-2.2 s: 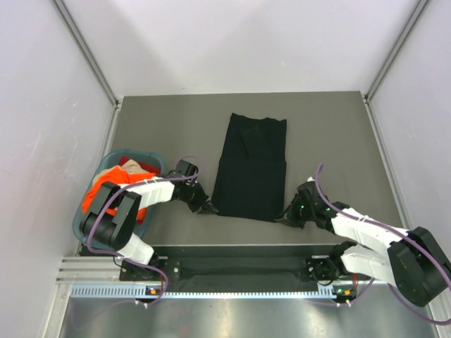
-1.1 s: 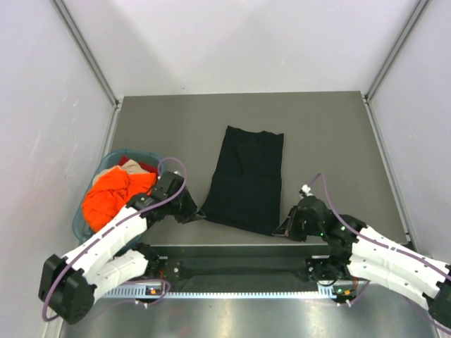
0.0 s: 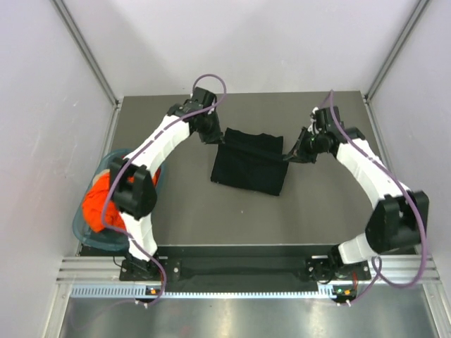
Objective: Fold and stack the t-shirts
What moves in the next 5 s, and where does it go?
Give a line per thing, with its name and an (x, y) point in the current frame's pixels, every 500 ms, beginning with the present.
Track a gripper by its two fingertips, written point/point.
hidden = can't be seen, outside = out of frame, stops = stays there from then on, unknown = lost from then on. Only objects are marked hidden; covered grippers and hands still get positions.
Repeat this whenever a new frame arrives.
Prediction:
black t-shirt with blue star print: (249, 162) (249, 159) (249, 157) (248, 154) (247, 151) (248, 149) (249, 146) (249, 146) (249, 149) (249, 157) (250, 161)
robot's left gripper: (222, 142)/(222, 142) (223, 135)/(223, 135) (227, 131)/(227, 131) (225, 129)/(225, 129) (226, 124)/(226, 124) (231, 123)/(231, 123) (221, 114)/(232, 108) (226, 120)/(230, 119) (223, 149)/(225, 148) (216, 173)/(219, 172) (235, 164)/(237, 163)
robot's right gripper: (287, 159)/(287, 159) (281, 145)/(281, 145) (280, 141)/(280, 141) (276, 139)/(276, 139) (278, 134)/(278, 134) (280, 137)/(280, 137) (285, 122)/(291, 127) (266, 130)/(274, 134) (256, 165)/(264, 167) (266, 180)/(272, 182) (255, 172)/(255, 172)

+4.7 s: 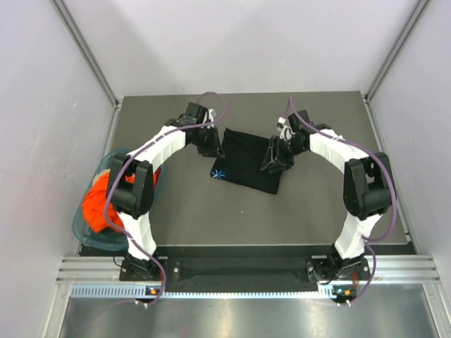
robot's left gripper: (221, 157)/(224, 157) (231, 184)/(233, 183) (232, 170)/(234, 169) (244, 169)/(245, 168) (238, 168)/(240, 167) (235, 171)/(238, 170) (222, 159)/(225, 157) (222, 168)/(225, 166) (219, 174)/(221, 172) (219, 174)/(221, 172) (221, 158)/(225, 156)
robot's right gripper: (262, 169)/(269, 172) (262, 193)/(262, 193) (267, 174)/(267, 174) (262, 180)/(262, 180) (261, 154)/(262, 154) (275, 140)/(275, 141) (260, 133)/(260, 134) (221, 151)/(222, 152) (221, 140)/(222, 141) (229, 126)/(229, 127) (267, 107)/(269, 109)

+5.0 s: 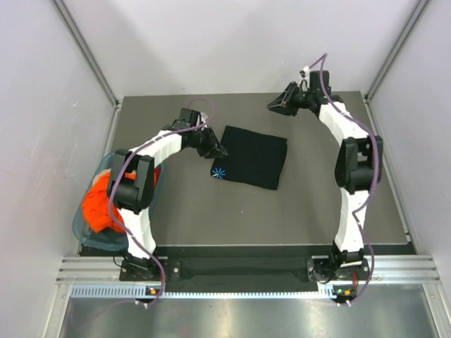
black t-shirt with blue star print: (250, 157) (250, 158) (250, 158) (250, 158) (250, 158) (250, 158) (250, 158) (250, 158) (249, 158) (276, 148) (313, 132)
robot's left gripper: (223, 156)/(227, 153) (226, 161)/(229, 159) (223, 162)/(226, 161) (222, 165)/(225, 164) (222, 165)/(225, 164) (222, 165)/(225, 164) (213, 160)/(220, 157) (198, 161)/(207, 159) (197, 172)/(205, 170) (193, 182)/(201, 180) (192, 180)/(200, 179)
robot's right gripper: (266, 108)/(268, 110) (267, 179)/(267, 179) (273, 170)/(273, 170) (272, 189)/(272, 189) (272, 164)/(272, 164) (274, 188)/(274, 188) (280, 150)/(290, 157) (279, 146)/(287, 151) (279, 150)/(279, 150) (302, 137)/(303, 137) (348, 113)/(348, 113)

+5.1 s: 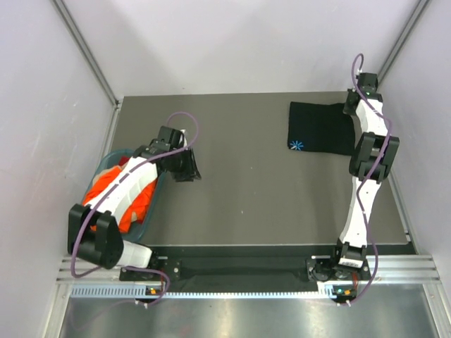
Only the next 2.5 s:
black t-shirt with blue star print: (321, 128) (339, 116) stops
robot's left gripper: (194, 179)/(201, 178) (201, 169)/(207, 168) (208, 165)/(214, 163) (206, 164)/(212, 162) (194, 179)/(201, 178) (192, 189)/(201, 188)
robot's right gripper: (349, 113)/(349, 113) (365, 101)/(365, 101) (362, 102)/(362, 102) (362, 98)/(368, 101) (340, 81)/(352, 86) (287, 178)/(307, 185)

